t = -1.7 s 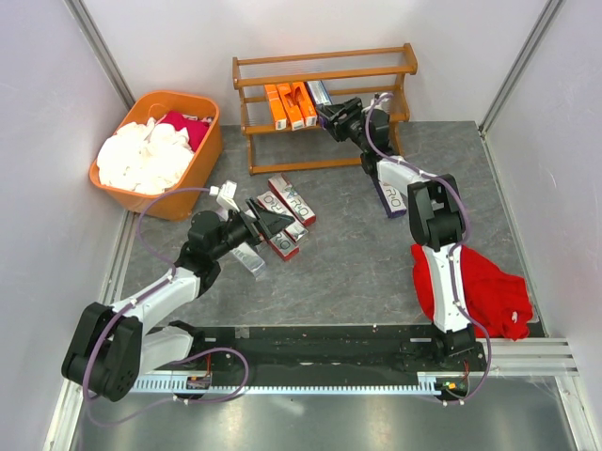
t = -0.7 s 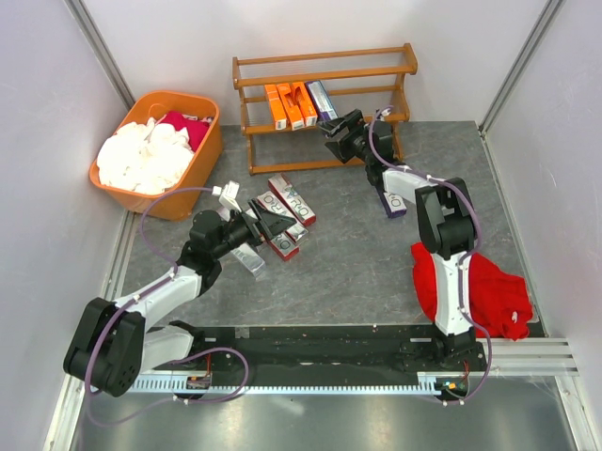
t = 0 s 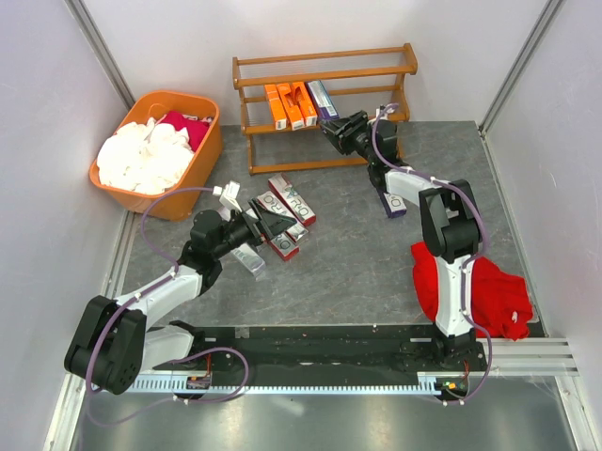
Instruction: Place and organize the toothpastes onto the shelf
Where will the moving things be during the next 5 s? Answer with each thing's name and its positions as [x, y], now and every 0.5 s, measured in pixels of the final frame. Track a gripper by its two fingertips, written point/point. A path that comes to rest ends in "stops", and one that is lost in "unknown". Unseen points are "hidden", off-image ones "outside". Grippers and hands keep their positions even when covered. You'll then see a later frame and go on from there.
purple and silver toothpaste box: [387, 191] [387, 191] [387, 191] [387, 191] [387, 191] [385, 191] [363, 195] [322, 208] [290, 220] [292, 225] [294, 233]
robot's left gripper: [282, 225]/[295, 220] [283, 225]/[295, 220] [283, 226]/[295, 220] [283, 227]/[296, 221] [284, 228]/[296, 222] [284, 228]/[297, 222] [287, 229]/[298, 222] [294, 231]/[303, 223] [297, 235]/[305, 226] [299, 232]/[303, 228] [298, 239]/[300, 233]
robot's right gripper: [322, 124]/[325, 133] [313, 127]/[316, 136] [313, 145]/[321, 162] [341, 158]/[365, 168] [381, 198]/[410, 203] [379, 206]/[401, 209] [372, 223]/[388, 224] [324, 241]/[339, 238] [300, 251]/[316, 246] [297, 252]/[325, 244] [323, 239]/[338, 246]

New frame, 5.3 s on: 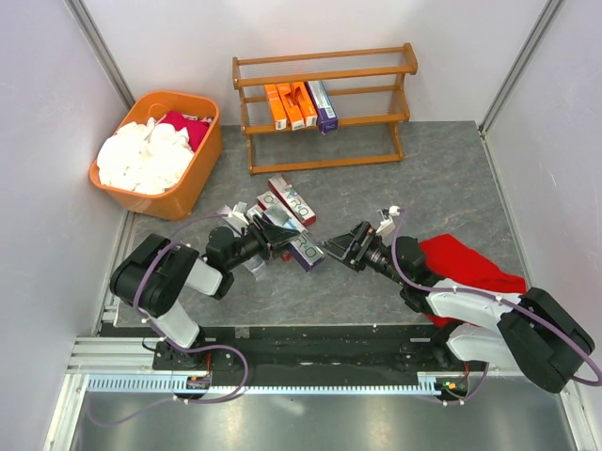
purple and silver toothpaste box: [294, 238] [294, 234] [294, 229] [294, 229] [294, 229] [300, 222] [321, 186] [342, 150] [351, 127] [354, 111] [342, 107]
robot's left gripper: [297, 238]/[299, 231] [297, 233]/[299, 227] [300, 229]/[301, 222] stops
robot's right gripper: [318, 244]/[328, 252] [318, 248]/[329, 257] [314, 250]/[321, 259] [313, 253]/[315, 259] [312, 249]/[316, 259] [309, 243]/[310, 248] [320, 231]/[321, 235] [350, 170]/[354, 175] [358, 139]/[363, 146] [359, 123]/[362, 130] [346, 119]/[349, 127]

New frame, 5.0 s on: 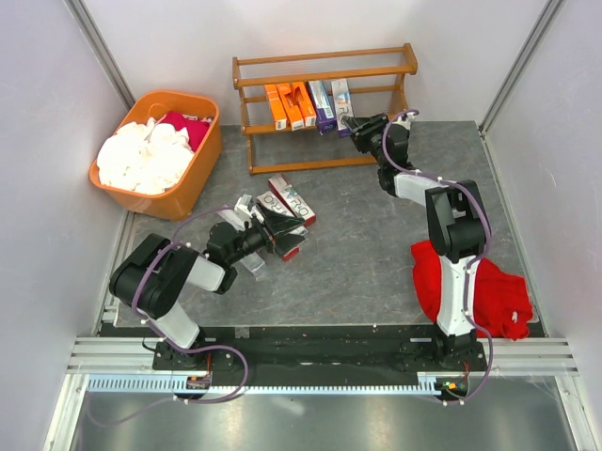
purple and silver toothpaste box: [342, 107] [339, 106] [339, 106] [343, 122] [350, 156] [350, 156] [348, 156] [348, 158] [350, 165] [342, 206] [346, 207]
robot's left gripper: [304, 236]/[304, 220] [304, 236]/[304, 220] [304, 235]/[304, 220] [304, 236]/[305, 221] [303, 236]/[304, 221] [304, 238]/[305, 222] [305, 238]/[306, 222] [306, 240]/[307, 223] [305, 239]/[306, 223] [310, 212]/[313, 201] [331, 225]/[338, 212]
robot's right gripper: [346, 119]/[349, 127] [339, 118]/[341, 126] [335, 112]/[341, 132] [358, 132]/[363, 152] [361, 152]/[371, 169] [341, 173]/[362, 185] [344, 176]/[369, 185] [346, 182]/[365, 186] [348, 190]/[363, 193] [350, 222]/[364, 222] [355, 224]/[369, 223]

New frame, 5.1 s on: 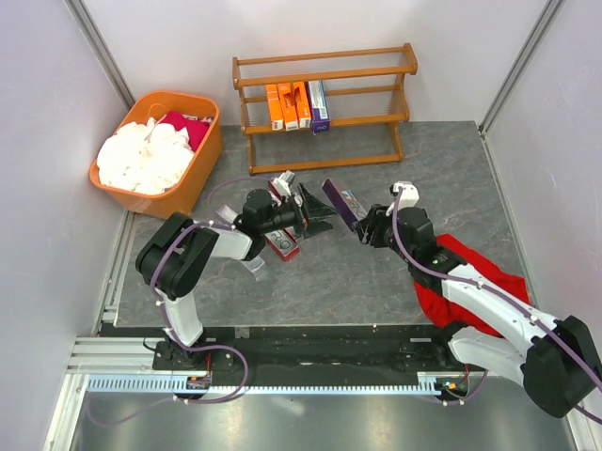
purple and silver toothpaste box: [346, 208] [338, 215] [334, 211] [334, 210] [336, 210] [341, 207] [353, 184] [358, 127] [345, 105] [338, 104] [335, 104]
robot's left gripper: [332, 225]/[339, 212] [340, 223]/[346, 213] [343, 219]/[345, 213] [345, 219]/[346, 214] [345, 219]/[346, 214] [343, 223]/[346, 210] [322, 224]/[327, 211] [318, 225]/[323, 213] stops
robot's right gripper: [355, 224]/[369, 224] [345, 235]/[359, 233] [338, 236]/[357, 233] [334, 234]/[358, 231] [337, 232]/[356, 229] [342, 232]/[357, 230] [350, 202]/[366, 202] [350, 143]/[365, 144] [338, 120]/[352, 122] [332, 116]/[347, 117] [329, 119]/[356, 122]

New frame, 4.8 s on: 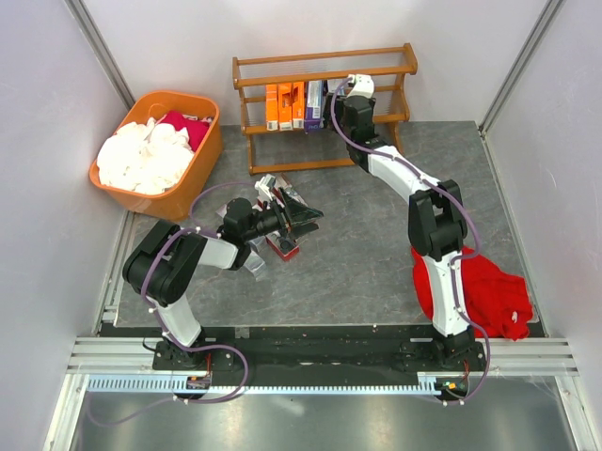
red and silver toothpaste box: [292, 199] [292, 199] [292, 199] [292, 199] [293, 199] [297, 198] [303, 205] [284, 223] [282, 225] [286, 227] [288, 229]
robot's left gripper: [318, 225]/[323, 214] [317, 226]/[323, 215] [304, 224]/[318, 215] [261, 225]/[285, 214] [245, 224]/[267, 210] [251, 228]/[272, 215] [267, 227]/[283, 214] [279, 227]/[293, 216] [285, 224]/[291, 217] [294, 221]/[295, 213] [296, 225]/[296, 216]
robot's right gripper: [326, 113]/[352, 115] [337, 127]/[365, 130] [344, 135]/[373, 139] [301, 193]/[329, 188] [292, 208]/[316, 202] [301, 210]/[312, 208] [312, 221]/[324, 218] [283, 246]/[295, 240] [276, 246]/[302, 237] [308, 234]/[326, 237] [301, 250]/[308, 256]

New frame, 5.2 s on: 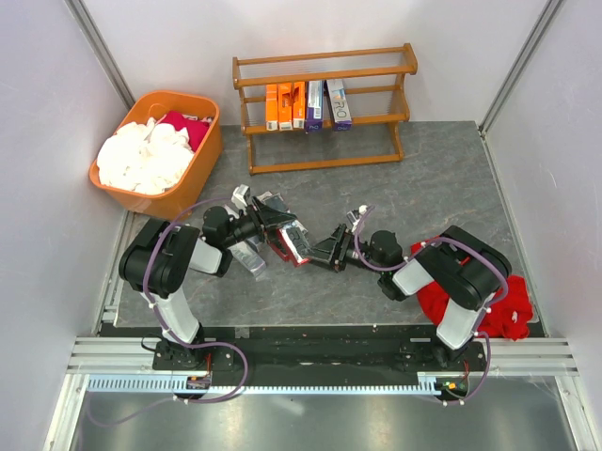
red and silver toothpaste box: [288, 229] [289, 231] [290, 224] [296, 201] [301, 170] [307, 151] [312, 144] stops
robot's left gripper: [296, 225]/[296, 216] [296, 228]/[296, 215] [284, 222]/[293, 210] [247, 222]/[268, 209] [245, 226]/[267, 213] [245, 226]/[267, 214] [248, 227]/[270, 215] stops
robot's right gripper: [301, 253]/[307, 259] [302, 256]/[305, 261] [306, 244]/[308, 248] [315, 224]/[317, 230] [312, 183]/[315, 188] [314, 164]/[317, 170] [316, 157]/[320, 166] [320, 167]/[328, 182] [298, 208]/[315, 216] [290, 232]/[313, 230] [293, 235]/[315, 231]

